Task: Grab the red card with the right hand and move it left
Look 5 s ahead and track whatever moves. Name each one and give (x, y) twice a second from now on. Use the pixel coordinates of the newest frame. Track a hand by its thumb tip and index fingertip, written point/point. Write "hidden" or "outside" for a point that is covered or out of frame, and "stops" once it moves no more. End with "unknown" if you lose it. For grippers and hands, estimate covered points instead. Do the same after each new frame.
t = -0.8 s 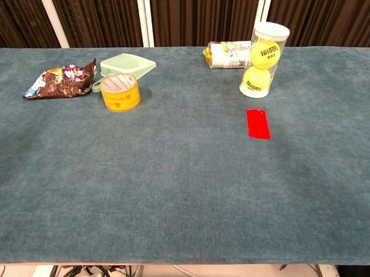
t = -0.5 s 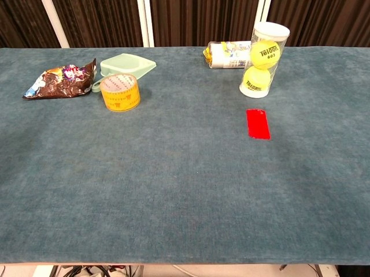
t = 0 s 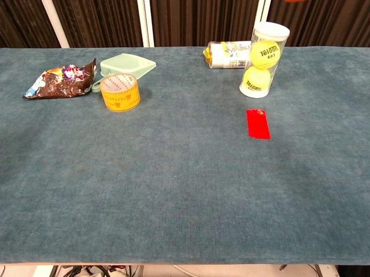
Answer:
red card: (258, 124) (258, 124) (258, 124) (258, 124) (258, 124) (258, 124) (258, 124) (258, 123) (258, 123) (256, 122) (248, 107)
right robot hand: outside (294, 73)/(272, 47) (293, 87)/(276, 72) (284, 101)/(273, 94) (275, 109)/(266, 103) (269, 116)/(262, 110) (264, 120)/(261, 110) (260, 116)/(260, 109) (261, 111)/(262, 109) (256, 110)/(256, 107) (250, 89)/(248, 85)

